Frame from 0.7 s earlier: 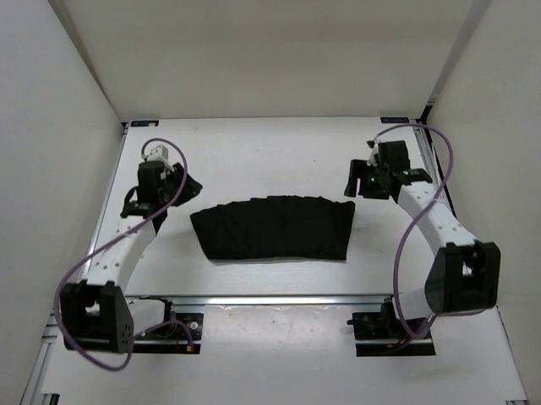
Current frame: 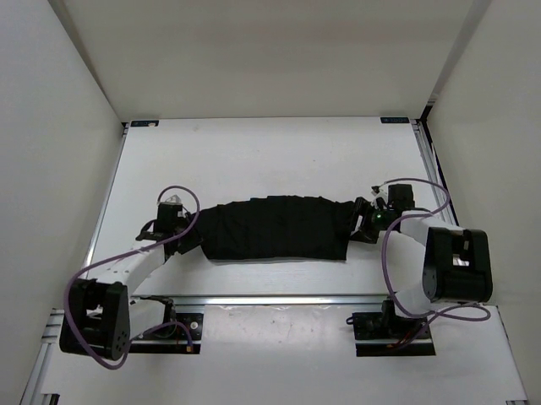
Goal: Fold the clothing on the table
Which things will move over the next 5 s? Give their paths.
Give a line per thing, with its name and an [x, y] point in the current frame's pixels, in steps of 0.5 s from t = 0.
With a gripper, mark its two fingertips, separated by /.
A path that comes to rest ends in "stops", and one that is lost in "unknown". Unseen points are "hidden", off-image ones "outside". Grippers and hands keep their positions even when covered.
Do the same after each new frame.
black pleated skirt: [275, 230] [276, 230] [304, 221] [290, 213] [278, 214] [269, 215] [265, 214] [267, 214] [272, 214] [269, 213] [264, 213]
robot's left gripper: [197, 244]/[205, 239] [211, 241]/[219, 238] [246, 234]/[254, 233] [256, 235]/[263, 233] [252, 231]/[259, 230] [241, 228]/[249, 226] [229, 201]/[230, 200] [265, 204]/[265, 204] [261, 242]/[261, 242] [237, 207]/[244, 202] [202, 243]/[208, 240]
robot's right gripper: [337, 229]/[350, 237] [325, 233]/[325, 233] [354, 218]/[354, 218] [309, 193]/[309, 193] [267, 203]/[267, 203] [252, 210]/[258, 214] [277, 184]/[277, 184] [272, 221]/[272, 221] [279, 220]/[279, 220] [313, 179]/[313, 179] [356, 217]/[365, 224]

